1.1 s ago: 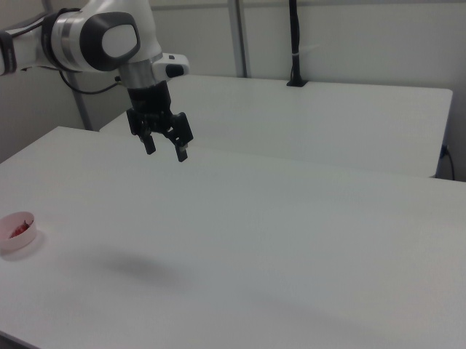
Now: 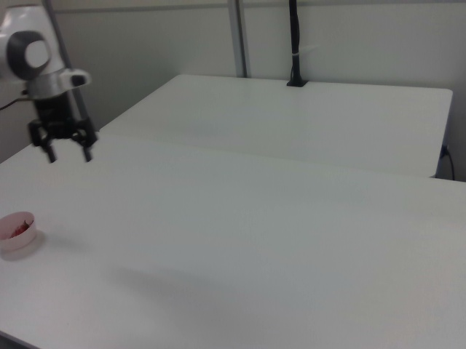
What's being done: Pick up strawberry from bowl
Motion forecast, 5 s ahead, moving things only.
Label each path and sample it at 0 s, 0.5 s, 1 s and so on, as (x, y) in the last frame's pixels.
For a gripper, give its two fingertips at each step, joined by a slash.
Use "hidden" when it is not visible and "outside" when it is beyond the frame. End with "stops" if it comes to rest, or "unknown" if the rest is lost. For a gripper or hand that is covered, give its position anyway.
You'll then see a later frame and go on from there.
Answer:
red strawberry: (19, 231) (19, 231) (19, 231) (19, 231) (19, 230) (20, 228) (23, 224) (40, 210) (61, 194) (94, 237) (99, 250)
black robot gripper: (52, 161)/(88, 160) (30, 191)/(61, 189) (8, 220)/(35, 217) (6, 229)/(26, 226) (9, 233)/(23, 230) (12, 236)/(20, 233) (15, 231)/(23, 229) (32, 218)/(40, 216) (53, 202)/(61, 201) (83, 233)/(92, 232) (88, 202)/(110, 200)

